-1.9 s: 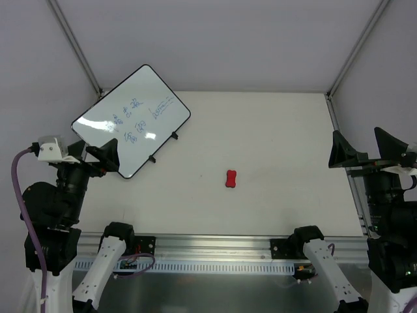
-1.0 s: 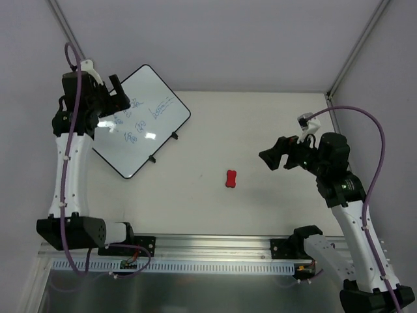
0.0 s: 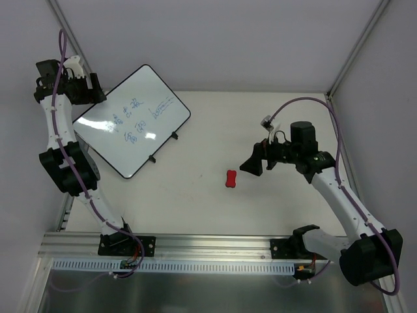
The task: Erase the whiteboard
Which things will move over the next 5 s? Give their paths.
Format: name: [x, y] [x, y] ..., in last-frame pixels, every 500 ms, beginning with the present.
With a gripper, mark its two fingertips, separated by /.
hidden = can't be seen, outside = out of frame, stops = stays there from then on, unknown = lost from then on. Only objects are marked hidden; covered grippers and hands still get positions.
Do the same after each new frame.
black-framed whiteboard: [132, 121] [133, 121] [136, 120] [141, 120] [142, 122] [144, 121] [141, 118] [138, 114] [145, 113] [157, 119] [172, 128]
wire stand with black feet: [151, 136] [151, 136] [155, 134] [159, 132] [161, 133] [162, 134] [161, 134] [160, 134] [160, 134] hidden [160, 134]
robot's left gripper: [86, 98]/[104, 97] [95, 104]/[107, 103] [104, 103]/[108, 102] [109, 106]/[112, 105] [116, 110]/[118, 109] [119, 110]/[120, 110] [119, 104]/[119, 103] [116, 98]/[117, 97] [125, 92]/[126, 91] [136, 93]/[137, 93] [156, 102]/[157, 102]
robot's right gripper: [240, 167]/[252, 156] [237, 167]/[248, 156] [237, 167]/[247, 156] [237, 167]/[248, 156] [238, 170]/[249, 159] [239, 172]/[249, 160] [239, 173]/[251, 161] [240, 172]/[256, 162] [233, 168]/[250, 163] [227, 171]/[240, 170] [233, 173]/[237, 173]

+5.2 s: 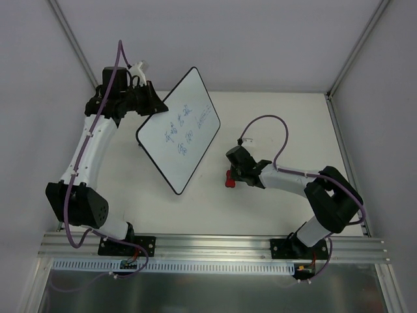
black-framed whiteboard: [180, 131] [182, 138] [183, 140] [183, 141] [183, 141] [184, 140] [188, 139] [190, 134] [192, 135] stops
red bone-shaped eraser: [231, 179] [226, 181] [224, 181] [222, 181] [222, 181] [218, 175] [202, 153] [187, 138] [195, 133] [205, 128] [195, 129]
robot's left gripper: [165, 107]/[166, 107] [166, 118]/[167, 118] [165, 127]/[166, 127] [165, 127]/[166, 127] [166, 127]/[167, 127] [169, 127]/[170, 127] [175, 129]/[176, 129] [174, 120]/[175, 120] [175, 118]/[176, 119] [179, 121]/[180, 121] [177, 121]/[178, 122]
robot's right gripper: [232, 173]/[237, 174] [227, 175]/[237, 175] [222, 178]/[233, 178] [218, 179]/[229, 178] [216, 180]/[227, 178] [221, 177]/[221, 177] [196, 146]/[197, 146] [188, 138]/[189, 137] [173, 144]/[173, 144] [206, 128]/[206, 127] [195, 128]/[195, 128]

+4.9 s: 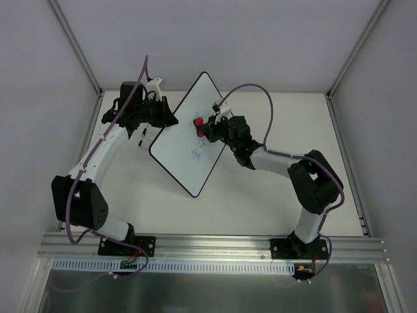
red bone-shaped eraser: [199, 127] [179, 138] [209, 119] [210, 115] [188, 123] [208, 148] [220, 151] [201, 132] [208, 138] [214, 146] [185, 147]
robot's right gripper: [200, 127]/[200, 126] [180, 137]/[180, 137] [210, 118]/[210, 118] [210, 114]/[211, 114] [189, 123]/[189, 123] [207, 150]/[207, 150] [220, 150]/[221, 150] [202, 131]/[202, 131] [210, 138]/[210, 138] [217, 144]/[217, 144] [186, 146]/[186, 146]

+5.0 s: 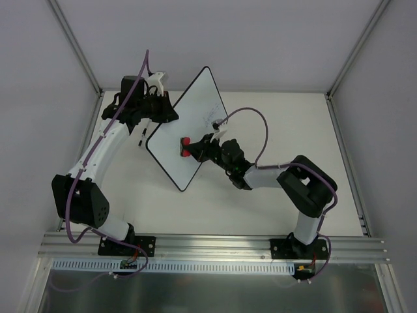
red bone-shaped eraser: [185, 147] [187, 154] [199, 161] [193, 150] [193, 149] [197, 156] [207, 156] [198, 131] [194, 129] [192, 161] [207, 147]
robot's right gripper: [186, 146]/[186, 146] [184, 151]/[185, 151] [202, 161]/[202, 161] [194, 148]/[194, 148] [185, 134]/[185, 134] [194, 151]/[195, 151] [207, 155]/[208, 155] [198, 127]/[198, 127] [195, 128]/[195, 128] [194, 159]/[194, 159] [208, 145]/[209, 145]

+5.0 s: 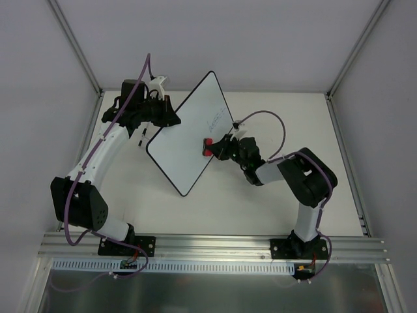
black-framed whiteboard: [191, 134] [189, 133] [191, 136] [192, 137] [191, 138] [192, 140] [193, 141] [194, 143] stops
red bone-shaped eraser: [207, 147] [202, 129] [211, 130] [217, 132] [217, 127] [221, 128] [225, 128] [221, 117] [229, 124] [227, 112] [226, 117]
robot's left gripper: [181, 121]/[181, 122] [179, 121]/[180, 121] [180, 125]/[181, 125] [180, 126]/[181, 126] [180, 127]/[181, 127] [181, 130]/[181, 130] [180, 132]/[181, 132] [180, 134]/[181, 134] [183, 136]/[184, 136] stops
robot's right gripper: [208, 145]/[209, 145] [203, 128]/[204, 128] [213, 124]/[213, 124] [220, 138]/[221, 138] [213, 110]/[213, 110] [227, 133]/[227, 133] [226, 127]/[226, 127] [218, 111]/[219, 111] [235, 128]/[236, 128] [227, 110]/[227, 110] [229, 118]/[229, 118]

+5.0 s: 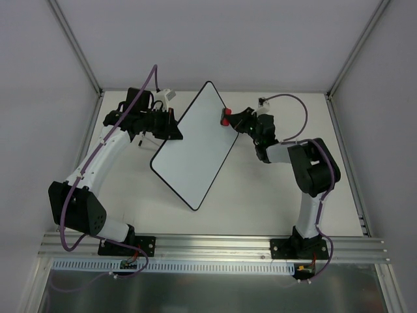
black-framed whiteboard: [195, 146] [197, 147] [195, 145] [195, 145] [196, 145] [193, 142] [193, 141] [195, 142] [195, 142] [194, 141] [191, 138]
red bone-shaped eraser: [225, 117] [238, 127] [227, 113] [225, 124] [227, 134] [210, 136] [206, 133] [222, 118] [226, 119] [211, 138] [190, 157]
robot's left gripper: [182, 138]/[183, 138] [184, 138]/[185, 139] [183, 137]/[184, 138] [183, 137]/[184, 138] [183, 137]/[184, 137] [181, 134]/[182, 135] [181, 133]/[182, 133] [182, 134]/[183, 134] [182, 134]/[183, 135] [181, 133]/[182, 134] [181, 129]/[182, 130]
robot's right gripper: [228, 116]/[228, 116] [239, 126]/[240, 126] [228, 112]/[228, 112] [223, 117]/[223, 117] [229, 135]/[230, 135] [212, 134]/[212, 134] [207, 132]/[207, 132] [225, 117]/[225, 117] [227, 118]/[228, 119] [212, 137]/[212, 137] [191, 156]/[191, 156]

